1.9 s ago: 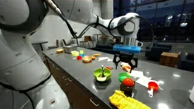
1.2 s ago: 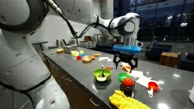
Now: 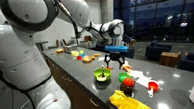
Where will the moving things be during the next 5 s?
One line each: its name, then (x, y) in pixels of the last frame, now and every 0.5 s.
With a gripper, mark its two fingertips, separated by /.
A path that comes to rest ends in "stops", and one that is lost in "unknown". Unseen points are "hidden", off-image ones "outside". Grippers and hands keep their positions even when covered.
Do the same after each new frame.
gripper: (120, 69)/(109, 68) (113, 66)/(103, 67) (108, 67)/(100, 68) (108, 68)/(100, 69) (107, 69)/(99, 70) (106, 71)/(99, 72) (106, 72)/(99, 72) (106, 73)/(100, 73) (104, 73)/(102, 73) (103, 73)/(103, 73) (103, 71)/(103, 71)

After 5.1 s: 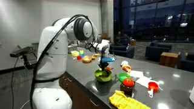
black serving spoon: (104, 69) (106, 66) (110, 62) (113, 61) (116, 62) (120, 65) (121, 70) (120, 73) stops
gripper: (103, 71)/(102, 71) (104, 67)/(103, 67) (108, 64)/(108, 64) (110, 61)/(110, 61) (113, 61)/(113, 61) (117, 65)/(117, 65) (118, 70)/(118, 70) (119, 71)/(116, 72) (120, 71)/(115, 73) (119, 69)/(113, 71) (116, 66)/(110, 68)

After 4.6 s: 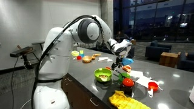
gripper: (118, 68)/(113, 70) (116, 66)/(110, 68) (112, 64)/(105, 66) (112, 65)/(105, 66) (112, 65)/(105, 67) (111, 67)/(105, 69) (111, 69)/(105, 71) (110, 71)/(105, 73) (103, 72)/(102, 72) stops

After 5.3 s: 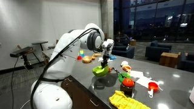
lime green bowl with food: (101, 71) (102, 70) (102, 71) (99, 77) (93, 81) (98, 81) (101, 79) (104, 80) stops
gripper: (103, 69)/(102, 69) (104, 65)/(103, 65) (109, 69)/(108, 70) (107, 75)/(106, 75) (102, 78)/(101, 78) (107, 77)/(106, 77) (110, 75)/(109, 75) (112, 78)/(111, 78) (113, 76)/(109, 77) (114, 74)/(107, 76) (113, 69)/(105, 70)

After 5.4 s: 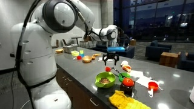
gripper: (115, 65)/(106, 65) (125, 73)/(114, 71) (131, 88)/(118, 83) (129, 87)/(117, 83) (126, 90)/(115, 86) (126, 96)/(115, 90) (129, 102)/(118, 95) (129, 105)/(118, 96) (129, 104)/(119, 96) (129, 104)/(119, 96) (129, 103)/(122, 97)

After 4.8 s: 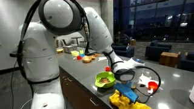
yellow knitted cloth: (128, 103) (129, 103) (130, 103) (127, 97) (124, 90) (120, 80) (116, 71) (102, 63) (97, 61) (94, 61) (89, 62)
gripper: (129, 104)/(121, 97) (128, 102)/(124, 99) (126, 100)/(125, 99) (123, 90)/(122, 90) (123, 80)/(122, 80) (122, 73)/(121, 73) (114, 62)/(113, 62) (103, 55)/(102, 55) (98, 54)/(97, 54) (94, 54)/(93, 54) (90, 55)/(90, 55)

